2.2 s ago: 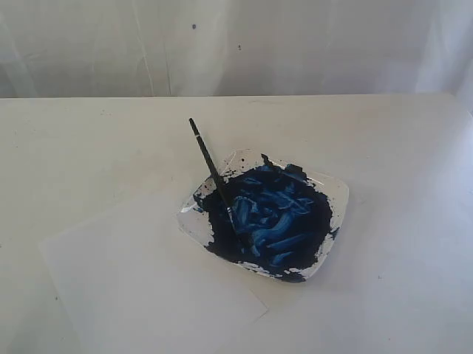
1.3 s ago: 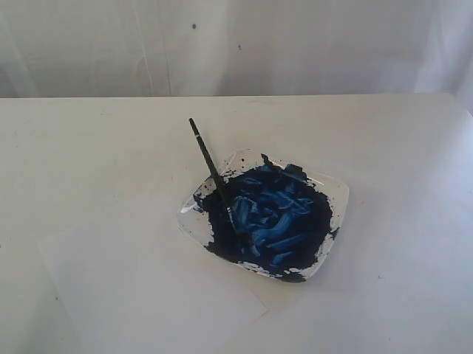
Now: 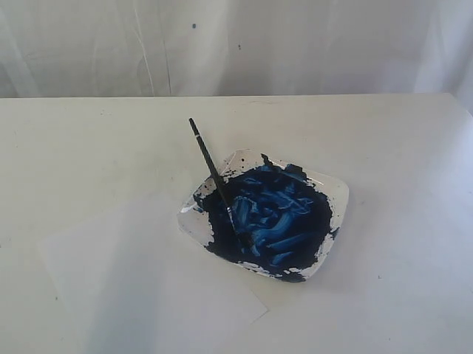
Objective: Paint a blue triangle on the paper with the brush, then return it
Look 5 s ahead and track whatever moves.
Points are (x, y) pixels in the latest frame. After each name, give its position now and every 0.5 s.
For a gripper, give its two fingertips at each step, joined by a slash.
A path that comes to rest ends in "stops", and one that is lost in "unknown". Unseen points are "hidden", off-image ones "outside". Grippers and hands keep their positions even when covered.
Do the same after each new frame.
robot's left gripper: outside outside outside (125, 40)/(128, 40) (224, 84)/(227, 83) (100, 139)/(101, 137) (81, 185)/(82, 183) (75, 215)/(76, 213) (90, 205)/(91, 203) (81, 213)/(82, 212) (82, 208)/(83, 207)

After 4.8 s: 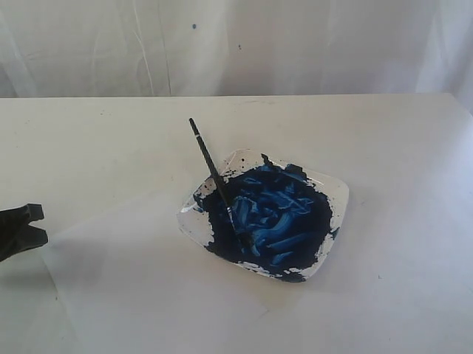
robot's left gripper: (80, 210)/(82, 208) (85, 205)/(87, 203) (90, 209)/(91, 207) stops
robot's right gripper: outside outside outside outside outside outside outside outside (309, 79)/(309, 79) (289, 68)/(289, 68) (276, 84)/(276, 84)

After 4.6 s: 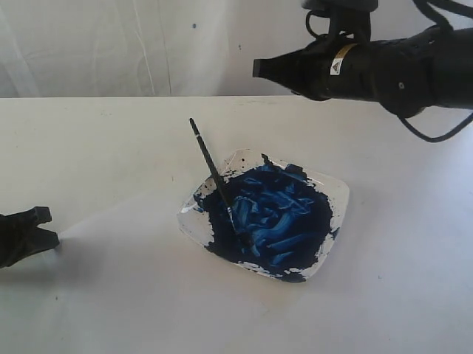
robot's right gripper: (286, 73)/(286, 73) (272, 89)/(272, 89) (215, 102)/(216, 102) (180, 132)/(221, 132) (183, 131)/(222, 126) (185, 121)/(221, 117) (183, 131)/(214, 124) (186, 138)/(214, 132) (188, 148)/(210, 143) (187, 146)/(208, 141) (192, 146)/(205, 143)

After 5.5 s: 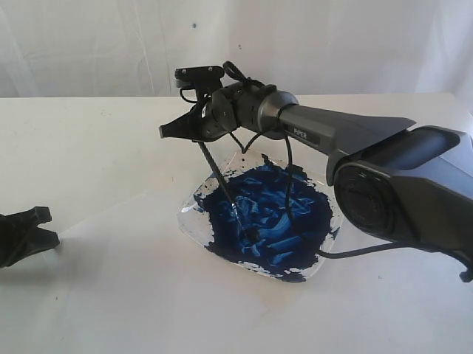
black paintbrush: (220, 178) (217, 163) (207, 129) (171, 104) (132, 84) (134, 100) (131, 117) (108, 131) (106, 146) (107, 157) (103, 163)
robot's right gripper: (192, 131)/(197, 129) (188, 112)/(194, 111) (167, 74)/(173, 72) (123, 39)/(130, 36) outside outside outside (105, 49)/(113, 50) (131, 70)/(136, 73) (118, 79)/(123, 82) (108, 85)/(114, 87)

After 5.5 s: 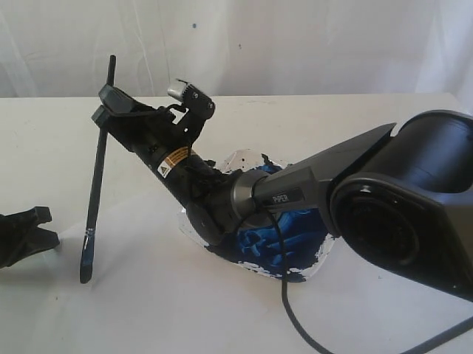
black paintbrush: (98, 170) (98, 170) (98, 170) (103, 179) (117, 175) (142, 157) (168, 140) (141, 136) (98, 178) (109, 210) (115, 206)
robot's right gripper: (102, 89)/(108, 92) (102, 89)/(108, 92) (102, 89)/(108, 92) (105, 99)/(111, 101) (117, 97)/(122, 99) (148, 86)/(153, 88) (170, 70)/(175, 73) (125, 60)/(130, 61) (62, 97)/(67, 97) (76, 128)/(81, 128) (78, 126)/(83, 126)

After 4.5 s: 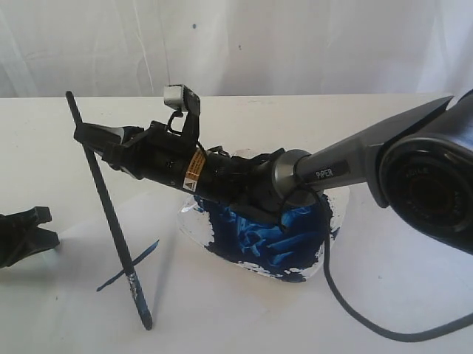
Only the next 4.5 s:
black paintbrush: (109, 211) (115, 206) (123, 202) (128, 191) (134, 175) (127, 165) (113, 165) (98, 166) (86, 168) (75, 171)
robot's right gripper: (76, 128)/(80, 128) (78, 126)/(83, 126) (91, 125)/(96, 125) (107, 108)/(111, 108) (106, 105)/(111, 105) (115, 77)/(119, 77) (112, 62)/(116, 63) (61, 78)/(66, 78) (27, 126)/(33, 126) (37, 95)/(43, 94)

